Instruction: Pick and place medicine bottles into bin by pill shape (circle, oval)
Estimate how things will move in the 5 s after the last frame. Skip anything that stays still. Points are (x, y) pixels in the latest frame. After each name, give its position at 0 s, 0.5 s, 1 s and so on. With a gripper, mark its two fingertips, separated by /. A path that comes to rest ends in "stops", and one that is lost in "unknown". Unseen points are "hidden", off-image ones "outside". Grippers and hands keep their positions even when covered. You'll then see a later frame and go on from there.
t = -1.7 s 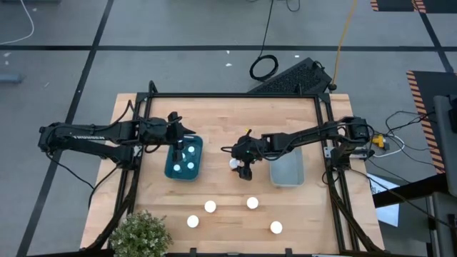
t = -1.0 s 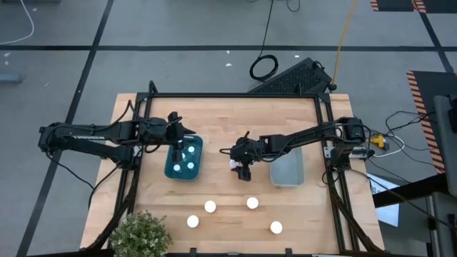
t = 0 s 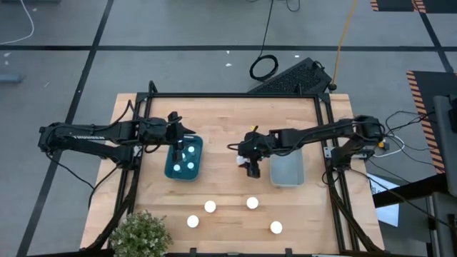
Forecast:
amber pill bottle with white cap: (241, 162) (257, 158) (272, 154) (287, 151) (288, 153) stops
robot's left gripper: (196, 133)/(197, 141) (196, 133)/(197, 141) (196, 133)/(197, 141) (196, 133)/(197, 141) (196, 133)/(197, 141) (196, 133)/(197, 141) (196, 133)/(197, 141) (196, 133)/(197, 141) (196, 133)/(197, 141) (197, 137)/(198, 144) (196, 151)/(197, 158)
robot's right gripper: (239, 166)/(240, 156) (259, 159)/(260, 149) (275, 153)/(277, 144) (284, 153)/(287, 145) (286, 156)/(290, 148) (284, 155)/(289, 146) (282, 156)/(287, 146) (277, 158)/(281, 147) (269, 176)/(271, 164) (255, 188)/(257, 174) (246, 193)/(248, 179)

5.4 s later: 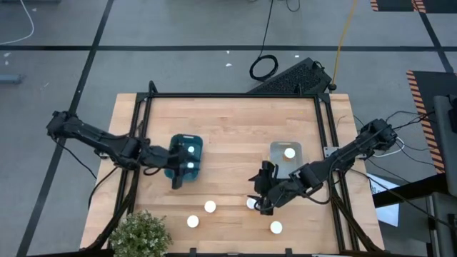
robot's left gripper: (201, 162)/(201, 170) (202, 175)/(202, 183) (187, 199)/(186, 207) (184, 201)/(183, 209) (193, 204)/(190, 212) (194, 211)/(192, 221) (193, 213)/(189, 226) (193, 212)/(190, 230) (194, 213)/(191, 231) (193, 212)/(191, 229) (193, 210)/(195, 227)
robot's right gripper: (248, 195)/(249, 181) (252, 202)/(253, 188) (253, 204)/(254, 190) (254, 204)/(254, 190) (254, 204)/(255, 190) (256, 209)/(256, 193) stops

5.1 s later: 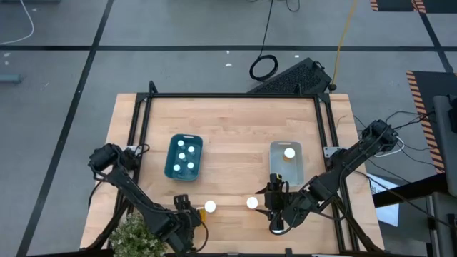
amber pill bottle with white cap: (198, 216) (198, 216) (198, 219) (199, 219) (199, 217) (198, 217) (196, 215) hidden hidden (208, 179) (230, 169)
robot's left gripper: (194, 209)/(195, 226) (194, 208)/(196, 227) (191, 213)/(198, 230) (191, 213)/(201, 226) (191, 212)/(204, 222) (192, 211)/(205, 221) (192, 210)/(200, 218) (191, 206)/(197, 213) (188, 195)/(193, 203) (200, 178)/(204, 187) (224, 156)/(226, 166)
robot's right gripper: (256, 209)/(256, 194) (256, 209)/(256, 194) (256, 209)/(256, 194) (257, 210)/(257, 195) (256, 208)/(256, 193) (256, 208)/(255, 193) (256, 209)/(255, 193) (256, 208)/(255, 193) (255, 205)/(254, 190) (247, 186)/(247, 172) (253, 173)/(253, 158)

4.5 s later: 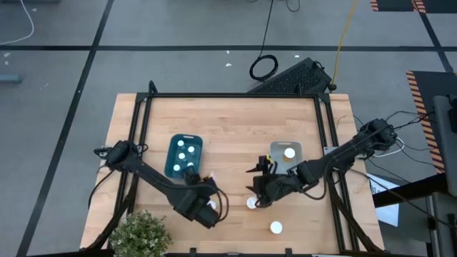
amber pill bottle with white cap: (208, 179) (230, 169) (252, 160) (258, 155) (258, 156) (263, 154) (268, 149) (277, 148) hidden hidden hidden
robot's left gripper: (200, 178)/(204, 187) (224, 156)/(226, 166) (251, 153)/(251, 163) (254, 151)/(254, 161) (255, 151)/(255, 161) (252, 145)/(252, 165) (233, 132)/(236, 152) (236, 133)/(240, 152) (239, 140)/(240, 160) stops
robot's right gripper: (247, 186)/(247, 172) (253, 173)/(253, 158) (262, 170)/(262, 151) (261, 167)/(262, 150) (261, 163)/(262, 152) (261, 163)/(262, 152) (266, 155)/(268, 145) (279, 150)/(283, 141) (279, 159)/(282, 150) (277, 161)/(280, 152) (276, 162)/(279, 153)

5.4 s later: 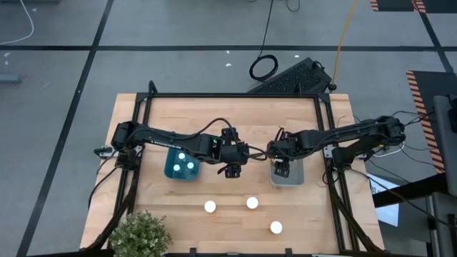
robot's left gripper: (240, 141)/(242, 160) (239, 151)/(240, 171) (225, 183)/(227, 204) (216, 200)/(218, 223) (206, 184)/(209, 202) (208, 196)/(209, 208) (200, 197)/(199, 207) stops
robot's right gripper: (277, 163)/(280, 152) (276, 166)/(279, 154) (266, 182)/(267, 168) (263, 185)/(264, 171) (252, 192)/(252, 178) (250, 193)/(250, 179) (250, 193)/(250, 179) (247, 192)/(248, 178) (229, 199)/(230, 185) (211, 212)/(211, 194) (208, 212)/(208, 194)

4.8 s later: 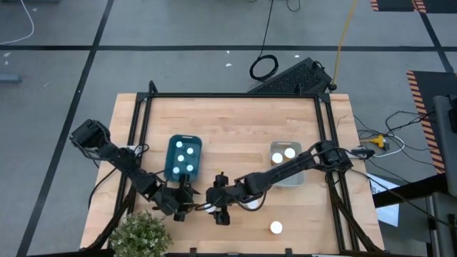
amber pill bottle with white cap: (210, 206) (210, 206) (210, 206) (211, 206) (212, 206) hidden hidden (275, 162) (279, 164) (283, 167) (287, 169)
robot's left gripper: (200, 195)/(199, 205) (200, 195)/(199, 205) (201, 195)/(199, 205) (202, 196)/(201, 206) (206, 199)/(204, 209) (202, 188)/(201, 199) (199, 174)/(199, 185) (200, 166)/(201, 177) (203, 159)/(204, 169) (204, 154)/(206, 164) (203, 153)/(205, 163)
robot's right gripper: (209, 212)/(210, 195) (209, 213)/(209, 196) (208, 214)/(207, 199) (209, 211)/(209, 200) (213, 211)/(212, 200) (225, 210)/(224, 198) (244, 189)/(244, 177) (272, 167)/(273, 156) (287, 166)/(289, 157) (285, 171)/(287, 163) (285, 171)/(288, 161)

